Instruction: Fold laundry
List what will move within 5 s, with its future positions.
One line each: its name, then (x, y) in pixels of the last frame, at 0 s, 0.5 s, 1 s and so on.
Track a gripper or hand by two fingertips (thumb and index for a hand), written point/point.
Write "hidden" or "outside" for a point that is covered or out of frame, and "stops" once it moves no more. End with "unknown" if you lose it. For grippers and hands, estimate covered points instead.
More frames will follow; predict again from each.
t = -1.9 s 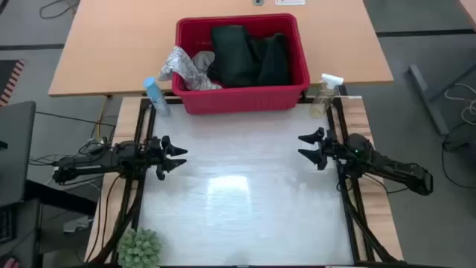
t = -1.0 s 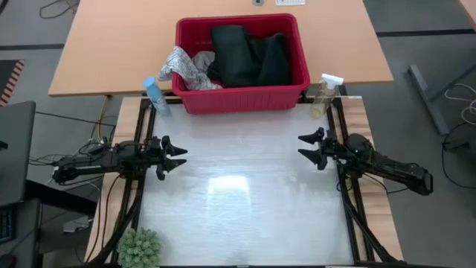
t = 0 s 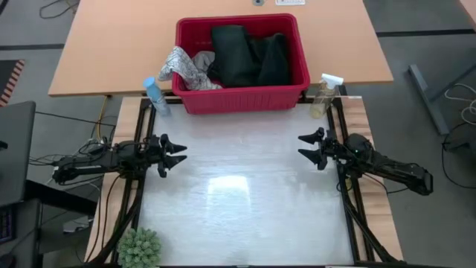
human hand: outside outside outside outside outside outside outside outside outside (149, 265)/(152, 243) (146, 251)/(152, 226)
robot's left gripper: (188, 149)/(187, 157) (187, 148)/(187, 155) (182, 134)/(182, 136) (175, 123)/(173, 125) (181, 100)/(182, 105) (194, 95)/(198, 100) (195, 95)/(200, 100) (202, 91)/(208, 96) (194, 66)/(202, 75) (196, 68)/(197, 79) (190, 67)/(188, 78)
robot's right gripper: (296, 150)/(297, 138) (296, 150)/(297, 138) (297, 150)/(297, 138) (310, 140)/(304, 130) (334, 134)/(324, 121) (349, 134)/(336, 119) (353, 136)/(335, 124) (325, 133)/(315, 122) (306, 105)/(308, 91) (286, 105)/(290, 93) (283, 107)/(287, 96)

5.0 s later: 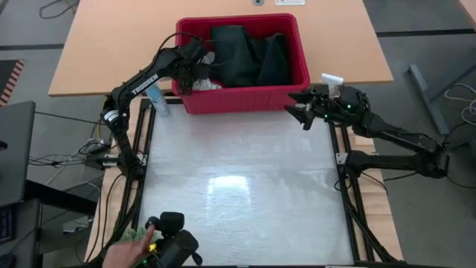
white leaf-patterned shirt: (187, 71) (188, 73) (189, 74) (190, 74) (193, 73) (202, 72) (223, 106) (239, 139) (254, 143) (265, 153) (265, 170)
human hand: (146, 251)/(152, 226) (146, 246)/(151, 223) (145, 241)/(151, 220) (146, 239)/(151, 219) (143, 251)/(149, 226) outside outside outside outside outside outside
robot's left gripper: (190, 67)/(188, 78) (187, 69)/(185, 79) (186, 71)/(183, 78) (183, 68)/(183, 68) (192, 46)/(192, 46) (195, 32)/(195, 32) (220, 71)/(220, 71) (239, 104)/(239, 104) (259, 116)/(259, 116) (273, 130)/(273, 130) (263, 136)/(263, 136)
robot's right gripper: (283, 107)/(287, 96) (283, 109)/(287, 97) (283, 109)/(287, 97) (283, 109)/(287, 97) (283, 109)/(287, 97) (283, 107)/(288, 96) (283, 107)/(288, 96) (283, 108)/(288, 97) (287, 116)/(285, 103) (297, 121)/(294, 107) (291, 149)/(289, 135)

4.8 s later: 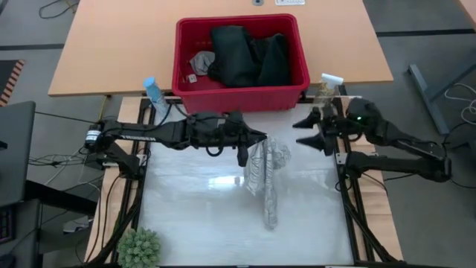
white leaf-patterned shirt: (267, 172) (262, 168) (257, 164) (252, 161) (255, 156) (261, 138) (262, 135) (263, 172) (266, 181) (267, 186) (267, 186)
robot's left gripper: (266, 135)/(266, 135) (263, 137)/(263, 137) (259, 133)/(259, 133) (257, 132)/(257, 132) (254, 127)/(254, 127) (240, 101)/(240, 101) (236, 139)/(236, 139) (232, 181)/(232, 181) (235, 181)/(234, 189) (256, 171)/(255, 180) (252, 175)/(249, 183)
robot's right gripper: (295, 140)/(291, 127) (282, 150)/(282, 137) (275, 155)/(275, 145) (267, 150)/(265, 141) (263, 135)/(263, 134) (278, 101)/(278, 100) (275, 149)/(275, 148) (278, 197)/(277, 195) (286, 213)/(284, 210) (283, 213)/(281, 202) (278, 183)/(278, 172)

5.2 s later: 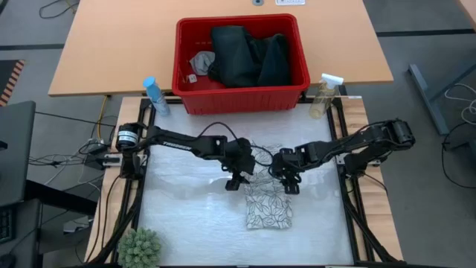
white leaf-patterned shirt: (267, 186) (267, 186) (266, 185) (266, 184) (267, 172) (269, 134) (268, 119) (262, 156) (261, 188) (263, 202) (263, 202)
robot's left gripper: (253, 175)/(250, 183) (251, 178)/(249, 186) (253, 180)/(250, 188) (250, 181)/(250, 182) (248, 164)/(248, 164) (258, 96)/(258, 96) (252, 93)/(252, 93) (239, 185)/(239, 185) (238, 220)/(237, 222) (252, 210)/(250, 219) (250, 194)/(254, 202)
robot's right gripper: (280, 183)/(279, 172) (280, 186)/(278, 175) (278, 183)/(277, 177) (276, 181)/(276, 180) (277, 160)/(277, 160) (301, 98)/(301, 98) (300, 104)/(300, 103) (290, 189)/(290, 189) (293, 234)/(292, 228) (288, 221)/(288, 210) (297, 203)/(300, 194)

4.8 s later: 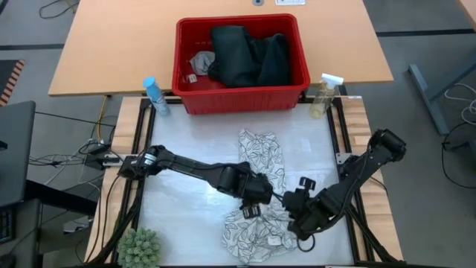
robot's left gripper: (253, 188)/(255, 197) (244, 198)/(248, 206) (234, 204)/(236, 211) (238, 207)/(239, 213) (238, 206)/(240, 213) (238, 213)/(239, 214) (224, 201)/(224, 201) (215, 199)/(215, 199) stops
robot's right gripper: (289, 206)/(292, 196) (306, 201)/(309, 192) (304, 200)/(308, 191) (303, 201)/(306, 192) (303, 202)/(306, 193) (302, 202)/(306, 193) (281, 183)/(284, 175) (261, 159)/(260, 149) (259, 148)/(255, 140) (262, 149)/(258, 144) (263, 149)/(261, 146)

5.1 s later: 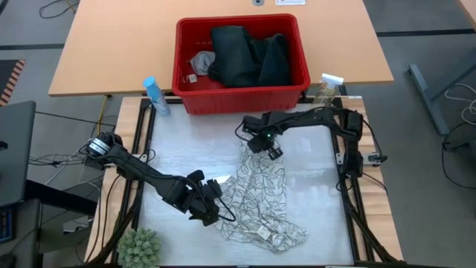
white leaf-patterned shirt: (257, 197) (254, 191) (242, 167) (250, 183) (259, 199) (257, 241) (243, 246) (240, 235) (240, 213) (239, 191) (237, 186)
robot's left gripper: (215, 197)/(215, 197) (211, 185)/(211, 185) (204, 153)/(204, 153) (206, 151)/(206, 151) (198, 197)/(198, 197) (186, 243)/(186, 243) (172, 243)/(172, 243) (177, 201)/(177, 201) (178, 164)/(178, 164) (180, 142)/(180, 142) (178, 130)/(181, 134)
robot's right gripper: (262, 147)/(262, 147) (267, 134)/(267, 134) (285, 130)/(286, 130) (300, 154)/(300, 153) (319, 206)/(319, 206) (342, 243)/(341, 243) (340, 228)/(340, 228) (309, 198)/(309, 197) (293, 160)/(293, 160) (290, 137)/(290, 137) (288, 131)/(293, 129)

